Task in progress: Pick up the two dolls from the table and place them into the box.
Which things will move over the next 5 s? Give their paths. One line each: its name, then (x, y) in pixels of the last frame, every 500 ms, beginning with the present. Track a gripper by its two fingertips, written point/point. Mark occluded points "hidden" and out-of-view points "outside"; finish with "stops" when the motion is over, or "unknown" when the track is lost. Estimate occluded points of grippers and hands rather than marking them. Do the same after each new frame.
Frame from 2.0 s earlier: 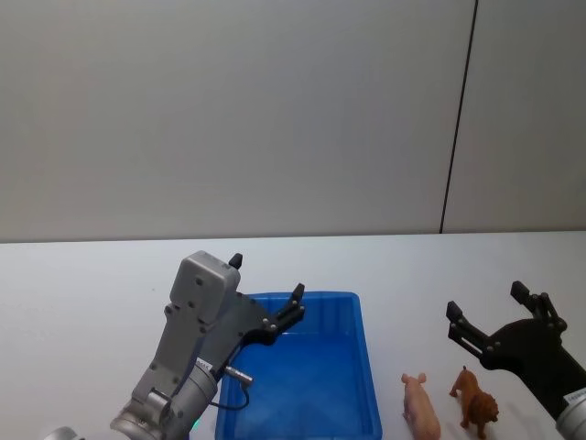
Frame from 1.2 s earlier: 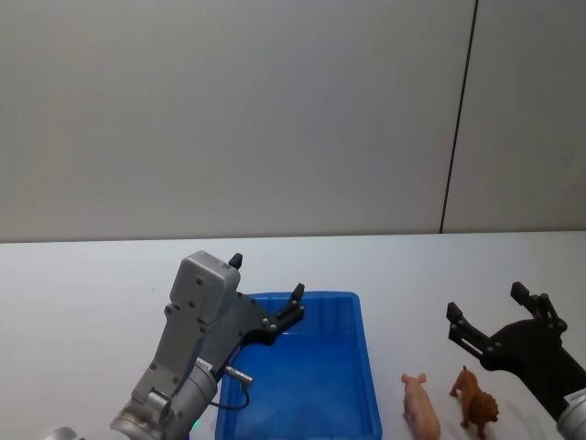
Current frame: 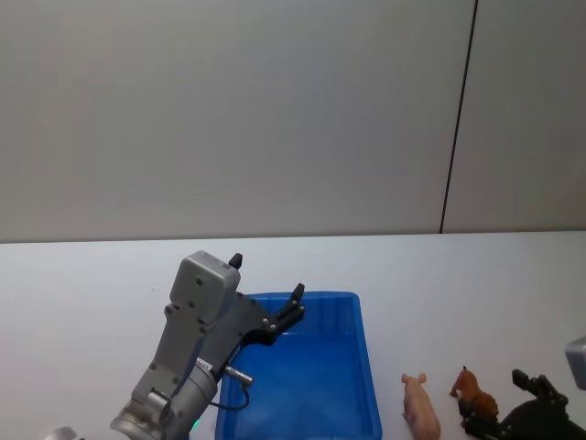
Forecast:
brown toy lion: (475, 401) (475, 401) (472, 398) (466, 353) (425, 308) (353, 304) (292, 349) (298, 345) stops
robot's right gripper: (462, 404)/(512, 375) (455, 417)/(497, 392) (462, 412)/(483, 400) (461, 373)/(483, 361) (419, 314)/(440, 299) (349, 315)/(370, 296) (322, 331)/(361, 295) (367, 338)/(411, 301) (395, 373)/(440, 338) (397, 417)/(441, 383) (397, 432)/(436, 406)

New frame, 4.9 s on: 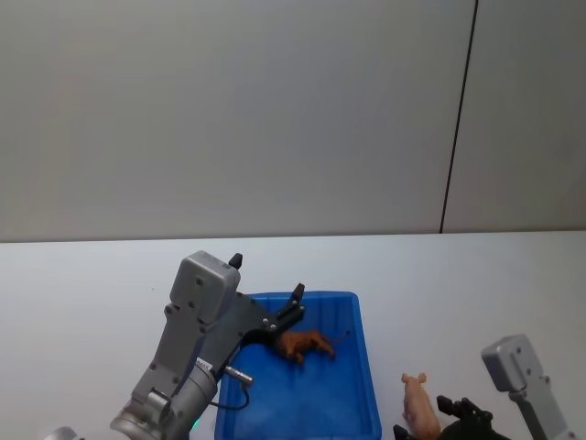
pink toy pig: (420, 409) (422, 401) (419, 366) (395, 309) (338, 347) (281, 385) stops
robot's left gripper: (238, 258)/(296, 287) (238, 258)/(296, 287) (238, 258)/(296, 287) (238, 258)/(296, 287) (238, 258)/(296, 287) (238, 258)/(296, 287) (238, 258)/(296, 287) (230, 263)/(288, 293) (165, 307)/(226, 335) (127, 369)/(189, 393) (128, 406)/(188, 427)
robot's right gripper: (396, 432)/(438, 402) (408, 423)/(430, 409) (414, 383)/(432, 371) (386, 320)/(404, 307) (331, 318)/(355, 300) (311, 331)/(353, 300) (352, 341)/(395, 306) (374, 349)/(417, 313) (381, 352)/(424, 315) stops

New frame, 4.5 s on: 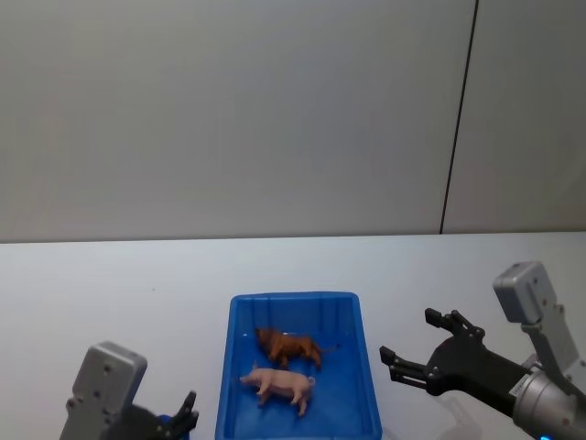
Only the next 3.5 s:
blue toy figure: (170, 434) (170, 433) (170, 432) (170, 431) (168, 382) (248, 366) (307, 357) (323, 360)
robot's left gripper: (127, 369)/(189, 393) (128, 406)/(188, 427) (138, 415)/(194, 435) (154, 419)/(188, 431) (155, 365)/(182, 377) (201, 301)/(232, 319) (264, 272)/(313, 309) unknown

